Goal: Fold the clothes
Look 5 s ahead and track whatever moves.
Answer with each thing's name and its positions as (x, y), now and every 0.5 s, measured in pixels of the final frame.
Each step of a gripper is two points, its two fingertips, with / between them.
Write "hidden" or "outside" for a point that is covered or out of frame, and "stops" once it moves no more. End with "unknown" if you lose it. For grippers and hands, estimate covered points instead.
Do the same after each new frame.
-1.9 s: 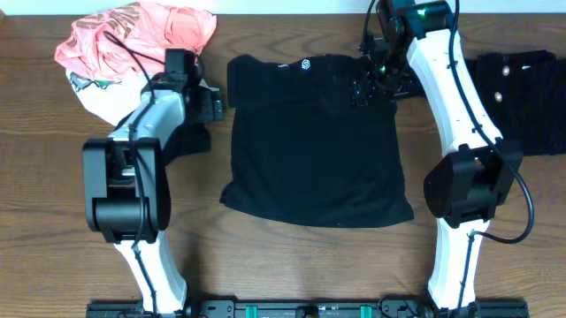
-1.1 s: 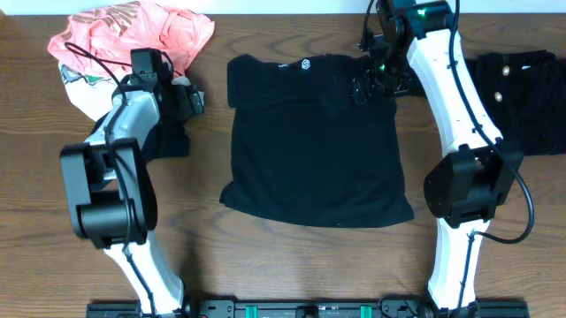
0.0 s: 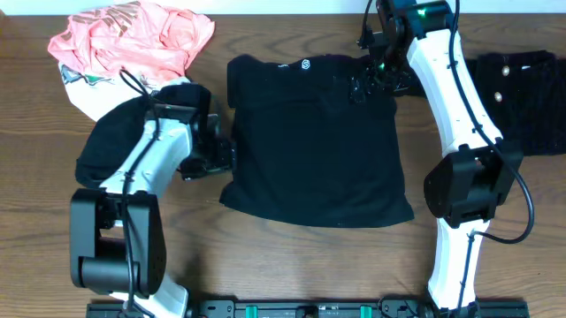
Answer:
black T-shirt with white logo: (317, 141) (317, 141) (317, 141) (317, 141) (303, 134) (299, 133) (299, 133) (299, 133) (300, 134) (301, 129) (301, 128)
robot's left gripper: (208, 172)/(239, 169) (223, 180)/(246, 181) (230, 182)/(238, 182) (235, 183)/(236, 183) (197, 161)/(197, 161) (193, 153)/(194, 153) (193, 153)/(194, 153) (193, 152)/(194, 152) (193, 144)/(194, 144) (193, 93)/(194, 93) (200, 105)/(201, 105)
robot's right gripper: (352, 99)/(389, 92) (353, 100)/(389, 93) (353, 101)/(389, 94) (353, 101)/(389, 95) (356, 91)/(391, 84) (380, 78)/(413, 75) (404, 83)/(436, 84) (412, 95)/(416, 95) (423, 122)/(423, 122) (428, 135)/(428, 135) (426, 132)/(426, 132)

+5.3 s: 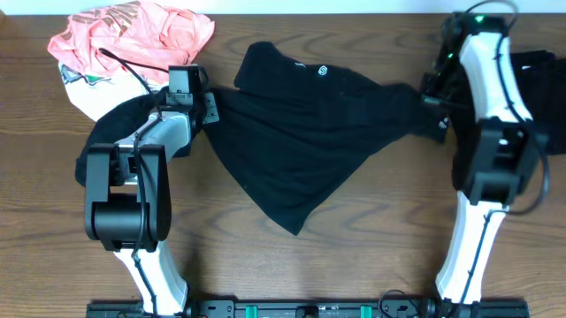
black T-shirt with white logo: (301, 128) (306, 135) (309, 142) (317, 153) (321, 156) (325, 158) (325, 158) (325, 158) (325, 158) (327, 150) (336, 131)
robot's left gripper: (200, 104)/(201, 104) (201, 107)/(202, 107) (203, 97)/(204, 96) (219, 112)/(219, 112) (205, 113)/(229, 112) (200, 114)/(239, 112) (206, 127)/(245, 125) stops
robot's right gripper: (433, 117)/(433, 117) (445, 120)/(445, 120) (453, 167)/(453, 167) (454, 189)/(454, 189) (436, 114)/(482, 121) (363, 69)/(399, 56) (321, 89)/(347, 74) (308, 99)/(329, 86) (312, 102)/(325, 95) (335, 84)/(335, 84) (389, 25)/(389, 25)

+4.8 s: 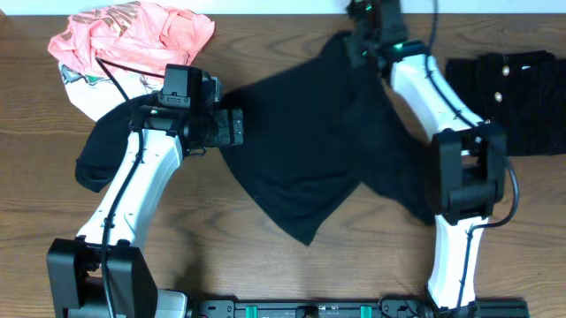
black T-shirt with white logo: (330, 140) (345, 118) (345, 118) (345, 118) (345, 118) (345, 118) (345, 118) (335, 119) (322, 120) stops
robot's left gripper: (207, 131)/(245, 128) (207, 132)/(245, 129) (228, 156)/(263, 158) (269, 177)/(301, 184) (293, 177)/(324, 185) (301, 185)/(325, 194) (307, 187)/(311, 189) (260, 186)/(260, 187) (215, 173)/(216, 173) (206, 172)/(225, 177) (205, 172)/(226, 177)
robot's right gripper: (360, 37)/(360, 37) (401, 28)/(442, 24) (381, 68)/(423, 61) (382, 80)/(425, 78) (389, 81)/(433, 81) (390, 82)/(434, 82) (390, 85)/(434, 85) (390, 89)/(434, 89) (382, 97)/(425, 98) (342, 97)/(377, 96) (340, 109)/(368, 102)

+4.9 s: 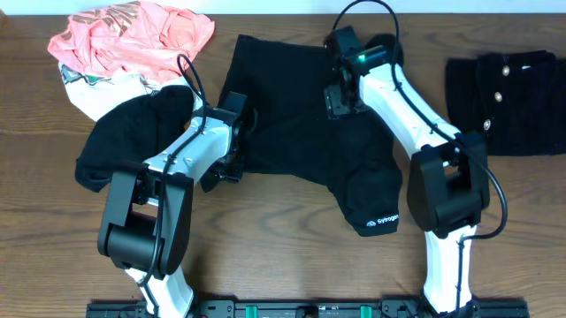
black T-shirt with white logo: (320, 121) (320, 121) (320, 121) (323, 121) (329, 123) (331, 124) (331, 124) (331, 124) (332, 124) (335, 125) (336, 125)
robot's right gripper: (339, 109)/(369, 102) (345, 113)/(362, 106) (359, 106)/(359, 106) (422, 100)/(422, 100) (457, 119)/(466, 121) (417, 116)/(444, 122) (366, 133)/(391, 134) (378, 146)/(386, 145) (398, 157)/(398, 157) (421, 148)/(447, 158) (418, 124)/(461, 138)

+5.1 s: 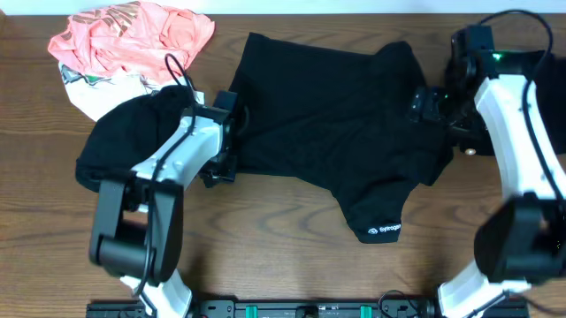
black T-shirt with white logo: (336, 125) (336, 125) (336, 125) (336, 125) (336, 125) (336, 125) (333, 126) (325, 129) (322, 130) (322, 125) (322, 122)
robot's left gripper: (197, 173)/(221, 178) (199, 169)/(225, 174) (202, 172)/(227, 178) (207, 167)/(230, 172) (214, 175)/(235, 179) (227, 177)/(228, 177) (222, 179)/(223, 179) (211, 184)/(212, 184) (202, 173)/(203, 173) (210, 151)/(211, 151) (219, 138)/(220, 138)
robot's right gripper: (412, 117)/(457, 130) (364, 161)/(410, 161) (352, 209)/(397, 208) (355, 227)/(388, 231) (350, 224)/(382, 228) (367, 220)/(370, 221) (389, 219)/(389, 219) (402, 218)/(402, 218) (416, 189)/(416, 189) (408, 159)/(408, 159) (407, 154)/(407, 154)

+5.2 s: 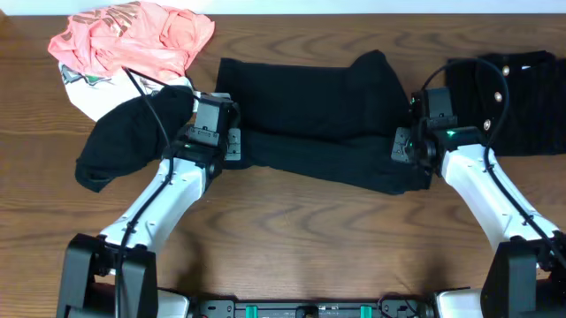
black T-shirt with white logo: (323, 121) (323, 121) (323, 121) (323, 121) (323, 121) (323, 121) (323, 122) (322, 123) (319, 125) (316, 130) (311, 134)
robot's left gripper: (220, 134)/(221, 134) (221, 135)/(223, 135) (195, 149)/(236, 154) (205, 151)/(238, 156) (212, 155)/(242, 163) (220, 155)/(231, 158) (222, 157)/(229, 159) (222, 159)/(223, 159) (218, 163)/(219, 163) (213, 174)/(214, 174) (207, 173)/(208, 173)
robot's right gripper: (407, 147)/(407, 147) (405, 143)/(405, 143) (392, 134)/(434, 142) (390, 157)/(419, 163) (384, 167)/(411, 171) (381, 168)/(404, 170) (380, 177)/(400, 179) (392, 181)/(395, 181) (410, 178)/(411, 178) (399, 175)/(422, 178) (397, 134)/(425, 137)

